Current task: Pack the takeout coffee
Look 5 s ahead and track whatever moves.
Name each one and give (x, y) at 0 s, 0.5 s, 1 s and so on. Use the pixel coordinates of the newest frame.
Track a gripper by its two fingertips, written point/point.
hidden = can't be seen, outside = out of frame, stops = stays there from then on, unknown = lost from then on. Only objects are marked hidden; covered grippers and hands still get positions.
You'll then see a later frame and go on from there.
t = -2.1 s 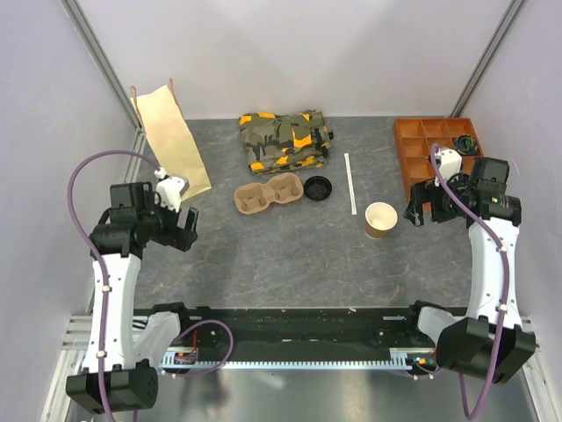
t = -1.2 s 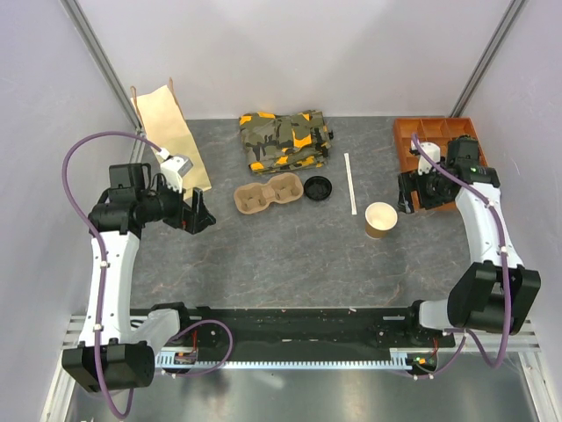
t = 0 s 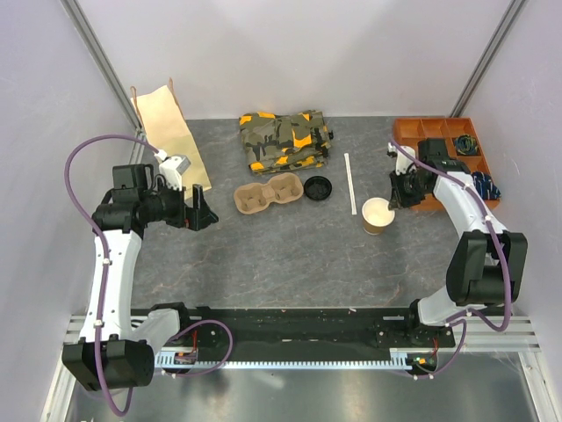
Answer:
brown paper coffee cup: (378, 215) (339, 223) (301, 230) stops
black plastic cup lid: (318, 188) hidden hidden hidden hidden (318, 188) (318, 188) (318, 188) (318, 188) (321, 183) (320, 176)
robot's left gripper: (194, 212)/(217, 218) (180, 214)/(207, 216) (182, 215)/(209, 217) (187, 215)/(212, 219) (188, 212)/(213, 217) (186, 198)/(211, 211) (197, 202)/(218, 216) (197, 198)/(219, 211) (199, 202)/(220, 214) (204, 197)/(223, 213) (217, 177)/(231, 211)
robot's right gripper: (390, 207)/(390, 207) (336, 204)/(336, 204) (309, 217)/(309, 217) (308, 217)/(309, 217) (306, 219)/(314, 210) (334, 168)/(353, 157) (334, 180)/(349, 173) (330, 185)/(342, 181) (328, 185)/(337, 183) (333, 182)/(333, 182) (323, 174)/(323, 174)

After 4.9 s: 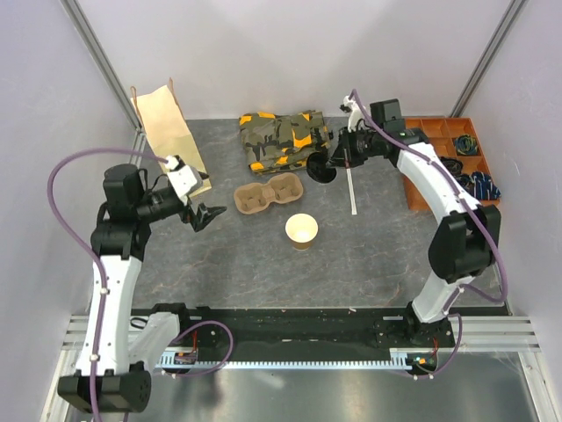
black plastic cup lid: (321, 167) (316, 207) (312, 221) (312, 224) (313, 225) (309, 224) (308, 235) (302, 233) (300, 226) (302, 222) (303, 220)
robot's left gripper: (210, 177)/(226, 207) (267, 201)/(270, 232) (303, 227)/(301, 239) (306, 223)/(305, 229) (307, 227)/(307, 227) (305, 226)/(305, 226) (301, 229)/(301, 229) (293, 218)/(293, 218) (294, 210)/(294, 210) stops
robot's right gripper: (329, 165)/(329, 165) (316, 210)/(316, 210) (309, 229)/(309, 229) (308, 231)/(308, 231) (308, 233)/(308, 233) (305, 229)/(308, 237) (328, 180)/(340, 181) (341, 175)/(361, 169) (334, 191)/(351, 189) (344, 168)/(366, 159) (330, 190)/(345, 189)

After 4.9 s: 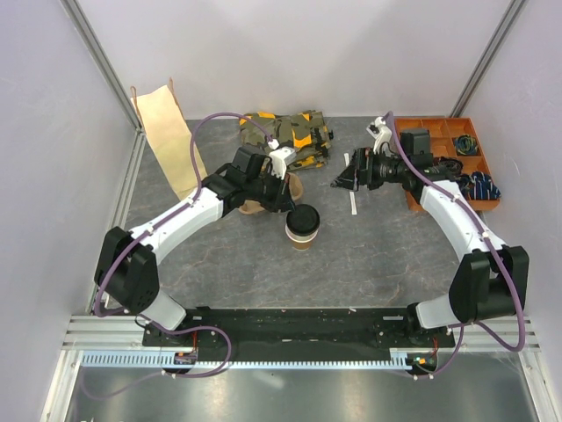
robot's left gripper: (295, 208)/(295, 208) (294, 212)/(294, 212) (293, 215)/(293, 215) (294, 216)/(294, 216) (296, 211)/(296, 211) (296, 213)/(296, 213) (296, 214)/(296, 214) (294, 215)/(294, 215) (290, 214)/(298, 217) (269, 188)/(290, 198) (272, 220)/(286, 228)
robot's right gripper: (332, 184)/(348, 181) (328, 190)/(340, 191) (326, 190)/(337, 191) (325, 191)/(335, 192) (324, 192)/(333, 193) (323, 193)/(333, 194) (322, 194)/(332, 195) (322, 194)/(332, 195) (322, 194)/(332, 195) (322, 192)/(331, 193) (304, 208)/(305, 208)

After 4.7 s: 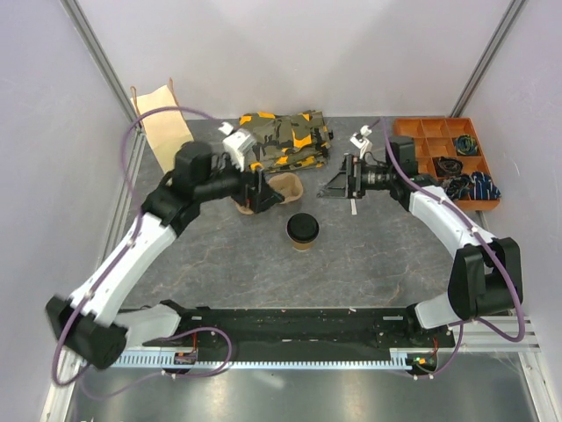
robot's left gripper: (264, 183)/(284, 197) (275, 230)/(286, 233) (285, 226)/(285, 226) (290, 225)/(290, 225) (294, 227)/(294, 227) (295, 231)/(295, 231) (299, 223)/(299, 223) stops
robot's right gripper: (318, 195)/(326, 196) (304, 212)/(304, 212) (301, 219)/(301, 219) (301, 221)/(301, 221) (302, 222)/(302, 222) (302, 223)/(302, 223) (302, 225)/(302, 225) (302, 226)/(302, 226) (303, 217)/(303, 217) (310, 221)/(310, 221) (311, 225)/(311, 225)

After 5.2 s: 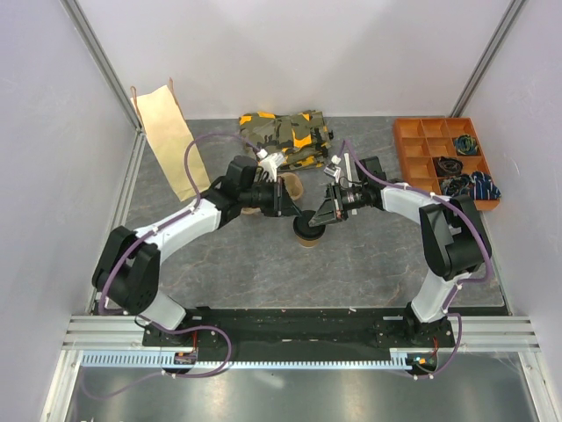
robot's left gripper: (300, 213)/(301, 213) (305, 222)/(308, 224) (303, 224)/(306, 227) (301, 220)/(305, 223) (299, 222)/(301, 223) (306, 211)/(306, 211) (306, 214)/(306, 214) (312, 219)/(312, 219) (301, 245)/(301, 245) (313, 225)/(313, 225) (304, 242)/(304, 242)

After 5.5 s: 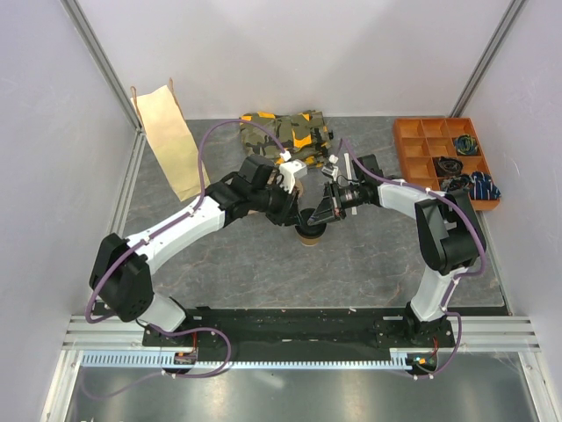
robot's left gripper: (301, 221)/(302, 222) (307, 217)/(308, 218) (314, 215)/(314, 215) (312, 218)/(312, 218) stops
robot's right gripper: (309, 223)/(309, 223) (310, 214)/(310, 214) (318, 211)/(318, 211) (323, 195)/(325, 194) (321, 213)/(324, 211) (319, 209)/(321, 207) (318, 208)/(318, 208) (315, 204)/(316, 204) (313, 208)/(313, 208) (318, 210)/(319, 210) (319, 219)/(319, 218)

